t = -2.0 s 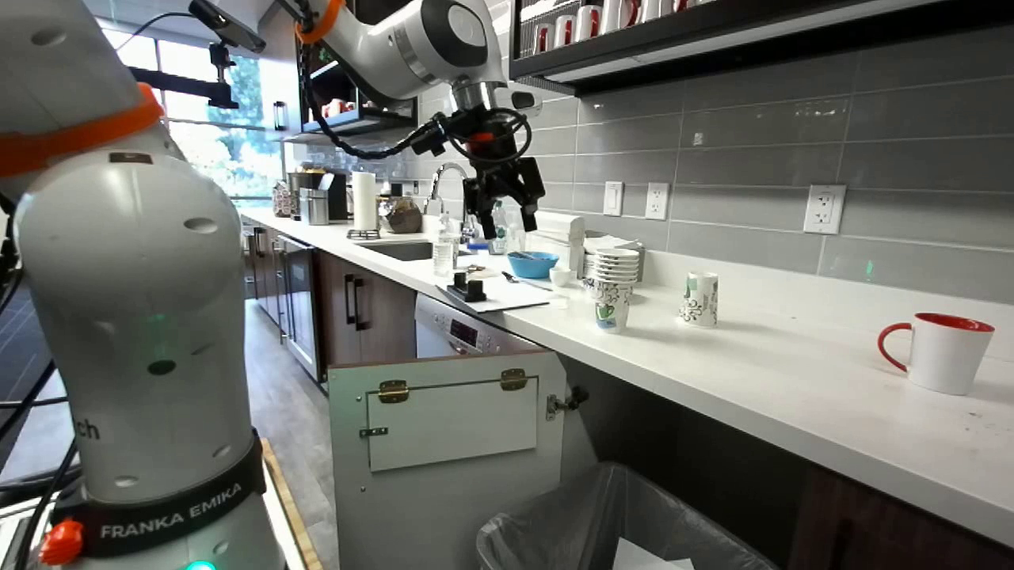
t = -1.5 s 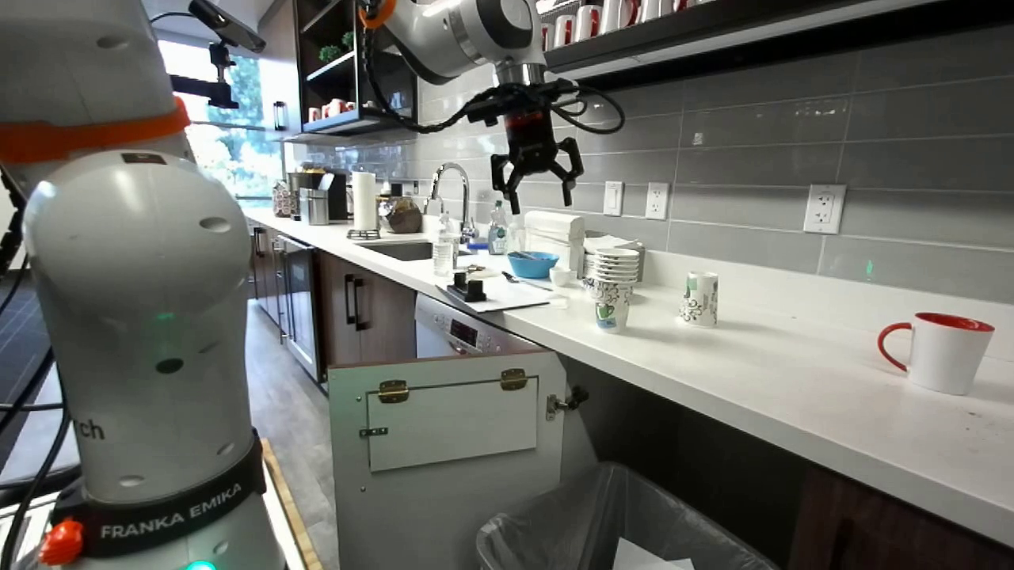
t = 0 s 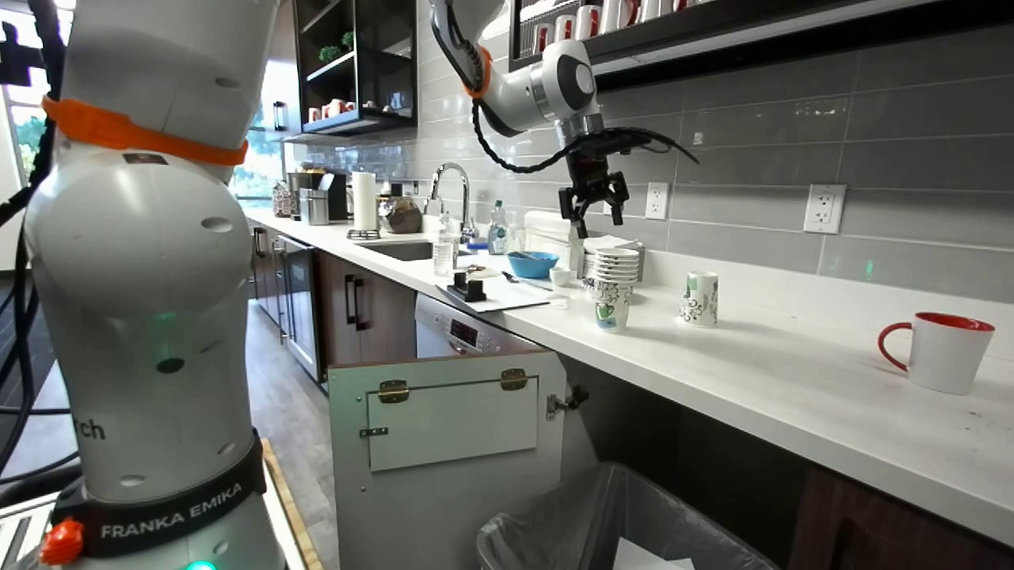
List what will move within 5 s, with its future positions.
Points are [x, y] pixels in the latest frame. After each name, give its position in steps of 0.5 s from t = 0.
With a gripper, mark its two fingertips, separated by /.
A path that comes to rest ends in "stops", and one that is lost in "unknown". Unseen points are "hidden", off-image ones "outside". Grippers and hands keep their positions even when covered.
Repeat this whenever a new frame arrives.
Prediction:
gripper: [618, 225]/[586, 237] [621, 236]/[590, 247] [621, 247]/[593, 256] [614, 255]/[604, 258] [612, 255]/[610, 256] [616, 252]/[608, 255] [612, 253]/[611, 253] [619, 250]/[605, 255] [619, 251]/[607, 255] stops

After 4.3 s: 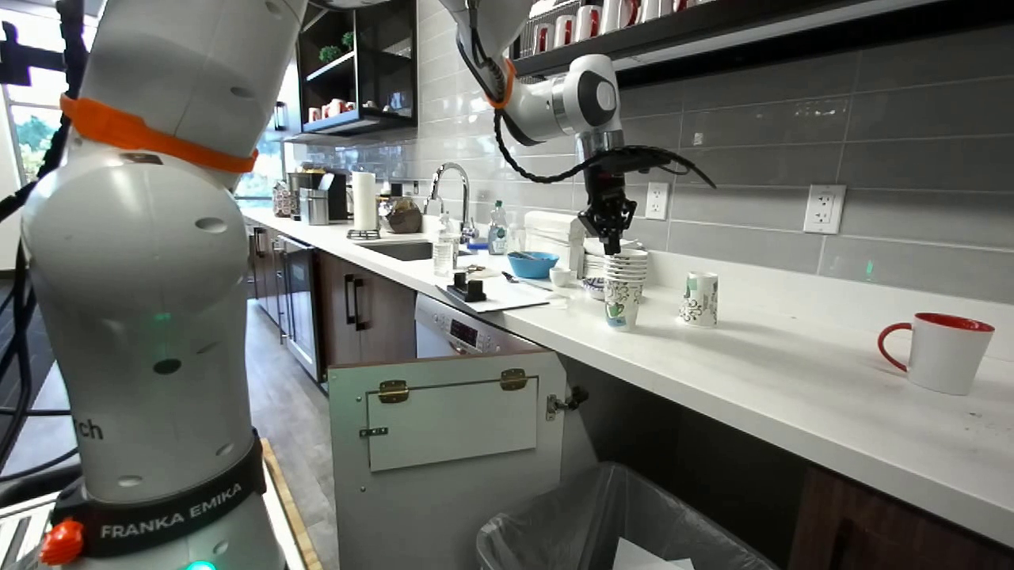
patterned paper cup: [626, 280] [628, 280] [629, 280] [632, 270] [627, 236] [643, 205] [659, 207] [673, 258] [674, 298] [665, 324] [664, 331]
gripper: [617, 252]/[612, 254] [623, 252]/[608, 256] [618, 255]/[616, 255] [621, 243]/[619, 243] [613, 210]/[612, 210] [616, 165]/[615, 166] [642, 171]/[641, 172] [658, 224]/[656, 224] [650, 269]/[648, 270] [648, 287]/[645, 288] [664, 271]/[632, 279]

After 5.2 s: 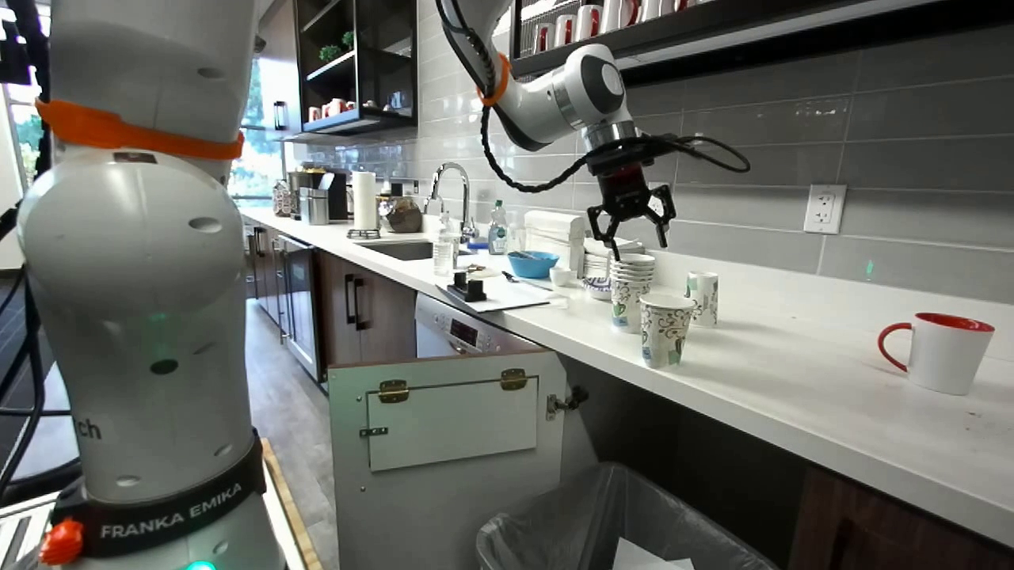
patterned paper cup: [631, 287] [631, 287] [631, 287] [631, 287] [631, 287] [631, 287] [635, 287] [635, 284] [637, 268] [652, 255] [661, 247]
patterned paper cup: [631, 291] [631, 291] [631, 291] [631, 291] [631, 291] [631, 291] [635, 291] [634, 289] [637, 272] [653, 260] [662, 252]
stack of patterned paper cups: [629, 299] [629, 299] [629, 299] [629, 299] [629, 299] [629, 299] [634, 299] [632, 297] [635, 280] [653, 268] [664, 259]
gripper: [663, 248]/[622, 261] [645, 224]/[605, 238] [640, 237]/[608, 247] [635, 247]/[610, 256] [635, 251]/[615, 259] [633, 257]/[619, 262] [627, 262]/[626, 263] [628, 257]/[627, 258] [629, 240]/[628, 241] [632, 227]/[630, 228] [646, 216]/[645, 216]

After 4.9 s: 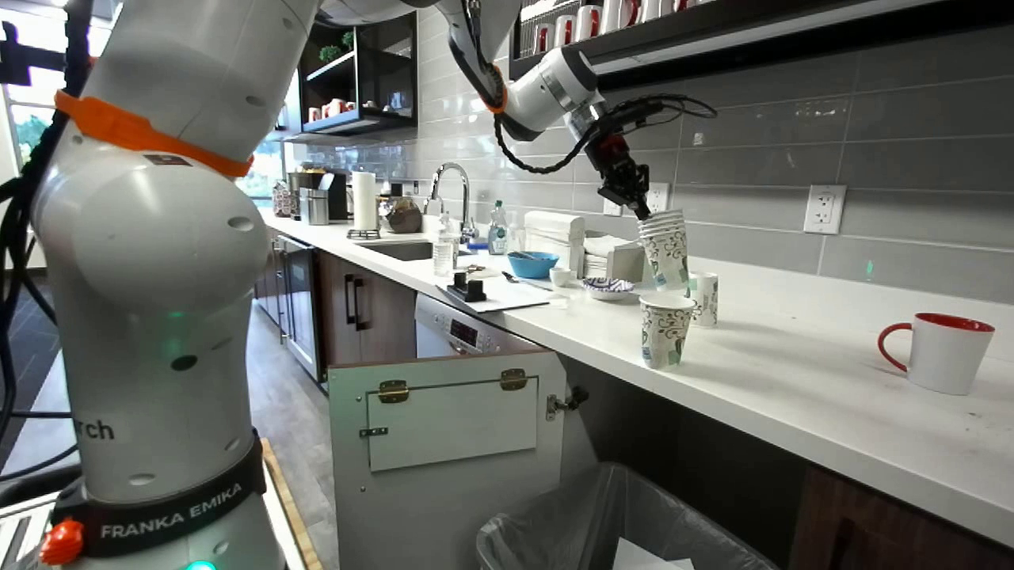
patterned paper cup: [665, 244] [636, 264] [626, 277] [625, 279] [621, 287] [625, 288] [629, 290] [631, 291] [632, 286] [636, 263] [638, 245]
patterned paper cup: [667, 249] [636, 269] [626, 282] [625, 283] [621, 291] [625, 293] [629, 295] [631, 296] [632, 291] [636, 268] [640, 263]
stack of patterned paper cups: [669, 256] [636, 277] [624, 290] [623, 291] [619, 299] [624, 301] [628, 303] [631, 304] [632, 299] [636, 276] [639, 271]
gripper: [648, 216]/[647, 216] [626, 234]/[625, 235] [618, 245]/[616, 245] [616, 249]/[614, 249] [614, 255]/[612, 255] [623, 248]/[622, 249] [621, 256]/[619, 257] [618, 263]/[617, 263] [620, 261]/[619, 261] [624, 228]/[622, 229] [625, 215]/[624, 215]

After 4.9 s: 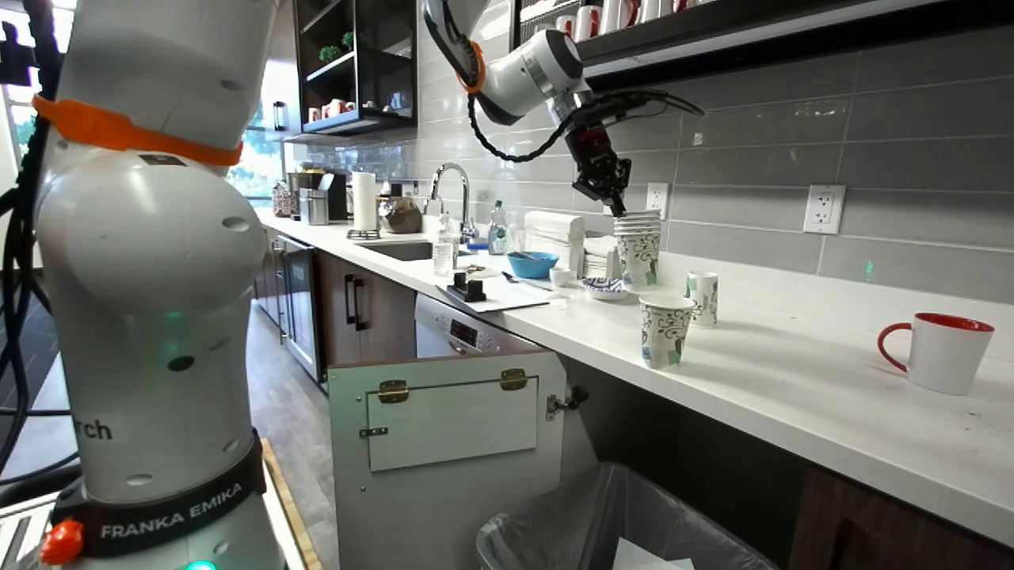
patterned paper cup: [637, 244] [640, 247] [645, 244] [672, 203] [693, 198] [707, 245] [721, 291] [725, 318] [728, 331] hidden hidden
patterned paper cup: [639, 249] [643, 299] stops
stack of patterned paper cups: [639, 256] [642, 307] stops
gripper: [623, 213]/[622, 214] [624, 217]/[623, 218] [626, 215]/[625, 215] [634, 165]/[633, 165] [689, 158]/[687, 159] [723, 207]/[721, 208] [699, 259]/[697, 259] [697, 287]/[695, 288] [701, 299]/[699, 300] [712, 299]/[694, 305] [733, 270]/[683, 289]

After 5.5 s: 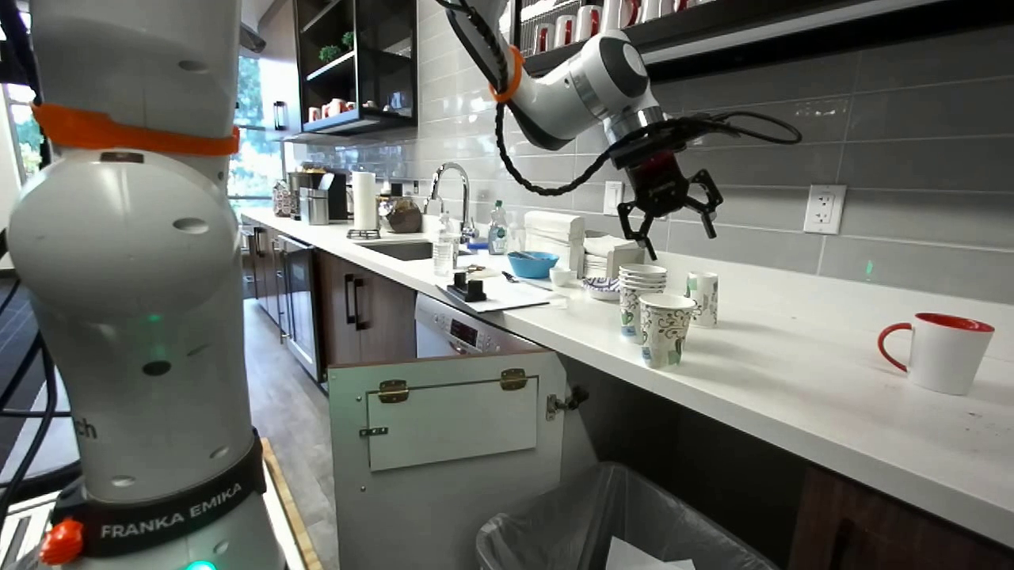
patterned paper cup: [642, 299] [642, 299] [642, 299] [643, 299] [647, 299] [651, 298] [654, 285] [655, 268] [653, 255] [661, 232] [678, 204]
stack of patterned paper cups: [640, 307] [640, 307] [640, 307] [641, 307] [645, 307] [650, 306] [653, 293] [653, 284] [649, 294] stops
gripper: [712, 238]/[659, 259] [669, 211]/[621, 231] [658, 229]/[617, 243] [658, 249]/[624, 262] [651, 263]/[629, 272] [643, 269]/[641, 270] [645, 259]/[644, 260] [648, 237]/[646, 237] [641, 223]/[640, 224] [645, 210]/[643, 210] [681, 170]/[679, 171]

